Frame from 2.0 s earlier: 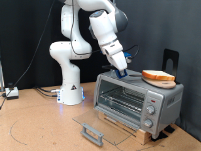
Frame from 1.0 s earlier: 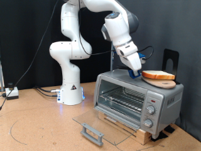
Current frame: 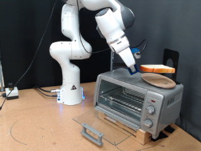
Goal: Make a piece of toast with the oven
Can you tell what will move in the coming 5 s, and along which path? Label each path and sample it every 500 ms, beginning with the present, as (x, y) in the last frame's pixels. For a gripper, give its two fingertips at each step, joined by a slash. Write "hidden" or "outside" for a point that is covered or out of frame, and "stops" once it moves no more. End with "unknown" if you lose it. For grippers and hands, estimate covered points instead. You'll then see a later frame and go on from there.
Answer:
slice of bread: (157, 69) (148, 67) (129, 68) (112, 68) (97, 68) (89, 74) (89, 87) (93, 98) (105, 100) (114, 99) (121, 97)
black fork with blue grip block: (135, 69) (125, 69) (107, 70) (89, 70) (73, 70) (65, 75) (65, 88) (70, 99) (83, 101) (94, 99) (101, 97)
gripper: (134, 71)/(132, 69) (125, 71)/(123, 69) (106, 73)/(104, 71) (88, 72)/(86, 70) (70, 73)/(69, 70) (65, 76)/(64, 73) (63, 92)/(62, 89) (69, 102)/(68, 99) (83, 104)/(80, 101) (95, 102)/(91, 100) (103, 99)/(99, 97)

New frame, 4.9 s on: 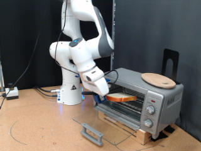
slice of bread: (121, 97) (121, 98) (121, 98) (120, 99) (118, 100) (120, 98) (120, 98) (118, 100) (118, 100) (119, 99) (120, 99)
black fork with blue grip block: (101, 97) (101, 97) (101, 96) (99, 96) (97, 95) (101, 93) (102, 91) (97, 94) (98, 95) (99, 95) (101, 95)
gripper: (102, 99)/(98, 97) (106, 98)/(101, 97) (105, 98)/(100, 97) (98, 99)/(93, 98) (98, 99)/(93, 98) (102, 96)/(97, 95) (104, 92)/(99, 92) (100, 96)/(94, 95) (95, 103)/(90, 101) (97, 104)/(92, 102) (104, 97)/(98, 96)

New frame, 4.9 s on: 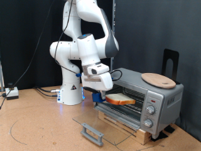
slice of bread: (120, 99) (121, 98) (120, 98) (119, 99) (118, 100) (118, 99) (120, 97) (125, 95) (128, 94) (128, 94) (126, 95)
black fork with blue grip block: (100, 95) (102, 92) (101, 92) (99, 95) (98, 96) (95, 94) (95, 89) (102, 87) (106, 87) (103, 88) (89, 92)
gripper: (102, 99)/(97, 98) (105, 93)/(99, 92) (103, 94)/(97, 94) (100, 99)/(95, 98) (100, 100)/(94, 99) (97, 98)/(91, 97) (97, 92)/(91, 92) (103, 89)/(98, 89) (109, 90)/(103, 89) (105, 91)/(100, 89) (90, 94)/(86, 92)

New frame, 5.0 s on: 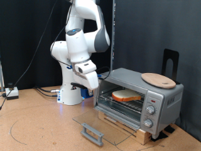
black fork with blue grip block: (89, 92) (75, 94) (78, 81) (82, 72) (87, 67) (97, 65) (110, 65) (121, 65) (125, 70) stops
gripper: (90, 94)/(86, 92) (76, 97)/(73, 93) (80, 87)/(77, 84) (80, 70)/(77, 69) (83, 66)/(80, 65) (99, 66)/(94, 64) (113, 67)/(107, 65) (124, 66)/(118, 65) (129, 69)/(123, 68) (131, 63)/(121, 62) (127, 59)/(117, 58)

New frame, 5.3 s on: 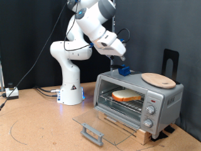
gripper: (123, 60)/(113, 59) (109, 62)/(101, 60) (94, 68)/(87, 66) (90, 74)/(84, 69) (85, 73)/(85, 61) (82, 75)/(87, 60) (68, 85)/(76, 70) (60, 96)/(68, 81) (61, 101)/(70, 85) (61, 107)/(71, 92) (64, 113)/(71, 96)

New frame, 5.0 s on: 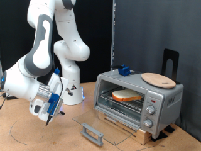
glass oven door with grey handle: (105, 126) (105, 126) (105, 126) (105, 126) (105, 121) (107, 115) (111, 107) (115, 103) (117, 102) (119, 101) (120, 100)
gripper: (64, 113)/(71, 96) (63, 119)/(70, 102) (63, 129)/(70, 113) (68, 129)/(74, 113) (78, 120)/(82, 104) (80, 105)/(81, 89) (88, 96)/(88, 80) (95, 90)/(94, 74) (98, 87)/(99, 71) (86, 93)/(90, 78) (80, 96)/(85, 80)

